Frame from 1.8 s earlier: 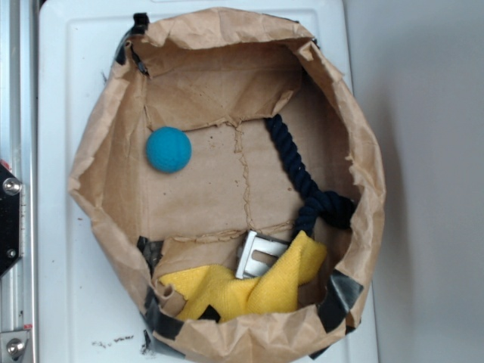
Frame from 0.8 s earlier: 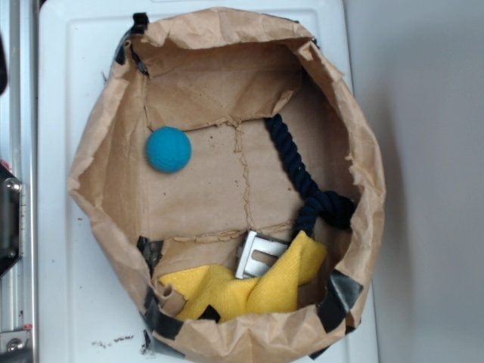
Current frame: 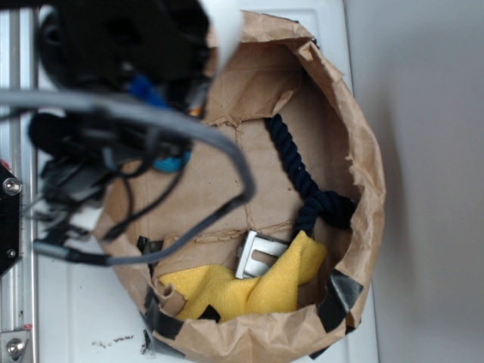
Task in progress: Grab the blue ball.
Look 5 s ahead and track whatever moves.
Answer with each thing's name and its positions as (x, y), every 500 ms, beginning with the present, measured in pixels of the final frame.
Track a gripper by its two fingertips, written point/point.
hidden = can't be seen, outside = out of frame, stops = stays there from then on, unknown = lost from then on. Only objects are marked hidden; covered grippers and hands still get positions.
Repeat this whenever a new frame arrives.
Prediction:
black robot gripper: (140, 72)/(129, 132) (108, 103)/(97, 161) (100, 112)/(88, 169) (104, 111)/(93, 167) (155, 110)/(143, 164) (196, 100)/(183, 153) (219, 85)/(205, 138) (226, 72)/(211, 125) (204, 95)/(191, 147) (212, 120)/(199, 172) (213, 131)/(200, 183)

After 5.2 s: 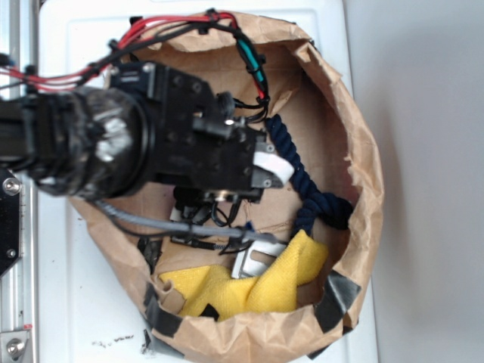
blue ball: hidden hidden (233, 167) (207, 166) (201, 165) (200, 163) (197, 163) (197, 166) (195, 167) (184, 164) (172, 161)
black robot gripper: (213, 136)/(201, 188) (190, 136)/(177, 189) (188, 117)/(174, 170) (188, 117)/(174, 170) (201, 116)/(187, 169) (217, 114)/(203, 167) (233, 117)/(219, 170) (242, 136)/(228, 189) (244, 140)/(230, 193) (235, 127)/(221, 182) (226, 115)/(212, 171)

